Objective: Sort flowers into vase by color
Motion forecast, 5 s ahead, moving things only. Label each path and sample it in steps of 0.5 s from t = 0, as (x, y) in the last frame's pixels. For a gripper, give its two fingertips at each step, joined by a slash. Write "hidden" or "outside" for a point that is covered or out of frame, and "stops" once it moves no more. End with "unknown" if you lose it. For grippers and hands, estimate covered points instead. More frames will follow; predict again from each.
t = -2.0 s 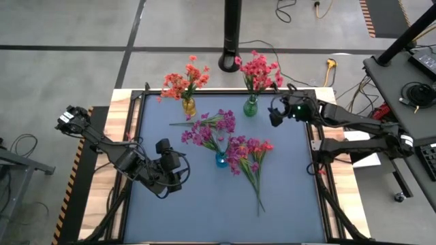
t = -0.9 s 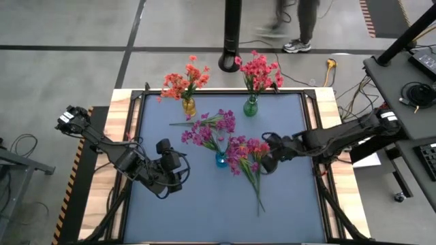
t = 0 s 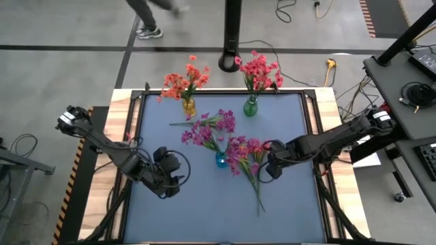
robot's left gripper: (180, 165)/(183, 175) (182, 150)/(185, 160) (181, 136)/(185, 145) (181, 127)/(184, 135) (179, 121)/(183, 128) stops

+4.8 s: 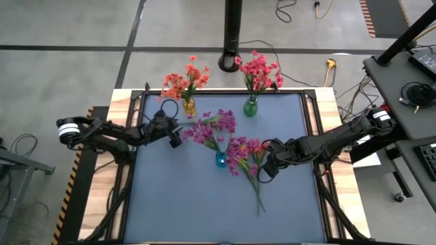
purple flower sprig: (212, 122) (212, 122) (212, 122) (212, 121) (212, 119) (212, 121) (211, 122) (211, 128) (210, 135) (209, 142) (207, 147)
robot's left gripper: (178, 121)/(182, 128) (180, 123)/(184, 129) (179, 124)/(182, 129) (179, 126)/(180, 127) (181, 130)/(181, 130) (182, 138)/(183, 138) (182, 134)/(185, 141) (183, 138)/(184, 140) (184, 142)/(184, 142) (181, 157)/(181, 157) (173, 173)/(174, 173)

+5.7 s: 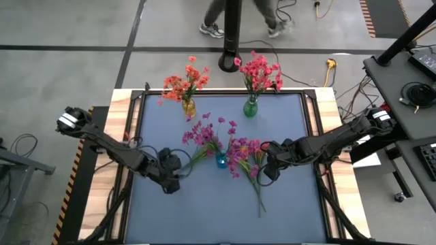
purple flower sprig: (203, 152) (204, 151) (204, 152) (199, 159) (199, 184) (214, 201) (226, 209) (239, 219) (248, 218) (248, 215) (248, 214)
robot's left gripper: (181, 166)/(183, 175) (187, 161)/(190, 170) (187, 163)/(187, 164) (178, 170)/(178, 170) (174, 188)/(174, 188) (190, 200)/(190, 200) (207, 205)/(207, 205) (224, 208)/(224, 208) (230, 209)/(230, 209) (232, 204)/(232, 204) (231, 202)/(232, 204)
robot's right gripper: (267, 167)/(275, 156) (267, 168)/(275, 157) (267, 169)/(275, 158) (268, 169)/(275, 158) (271, 176)/(277, 163) (264, 188)/(265, 172) (248, 201)/(247, 181) (237, 212)/(237, 191) (232, 219)/(231, 198) (230, 215)/(230, 202) (230, 212)/(230, 205)

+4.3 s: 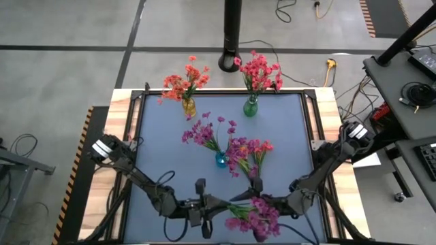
purple flower sprig: (249, 216) (248, 215) (249, 216) (250, 205) (244, 187) (235, 171) (230, 163) (225, 154) (222, 150) (222, 147) (221, 145)
robot's left gripper: (231, 206)/(231, 206) (232, 203)/(232, 204) (228, 191)/(230, 197) (219, 181)/(225, 192) (211, 183)/(217, 193) (210, 199)/(209, 208) (192, 180)/(192, 185) (189, 169)/(190, 173) (188, 164)/(189, 168) stops
robot's right gripper: (231, 218)/(230, 201) (230, 213)/(230, 204) (230, 210)/(230, 206) (233, 206)/(232, 202) (228, 189)/(228, 185) (222, 175)/(222, 171) (217, 171)/(217, 167) (214, 159)/(215, 155) (214, 155)/(215, 151) (214, 153)/(215, 149) (215, 151)/(215, 147)

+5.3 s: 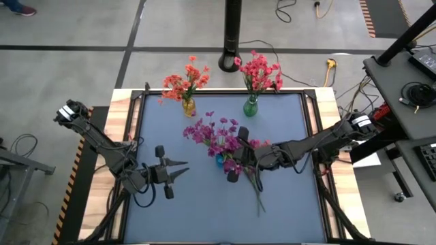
purple flower sprig: (221, 144) (221, 139) (220, 139) (220, 139) (219, 135) stops
purple flower sprig: (208, 137) (207, 136) (206, 135) (206, 135) (204, 132) (206, 129) stops
robot's left gripper: (188, 164)/(189, 168) (188, 164)/(189, 168) (188, 163)/(189, 167) (188, 163)/(189, 167) (191, 165)/(192, 169) (196, 163)/(197, 168) (202, 155)/(209, 165) (211, 161)/(218, 175) (210, 156)/(218, 170) (210, 152)/(218, 166) (216, 152)/(223, 165)

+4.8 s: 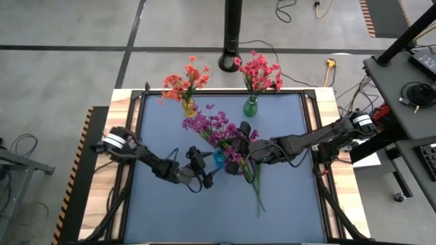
purple flower sprig: (206, 129) (209, 127) (211, 129) stops

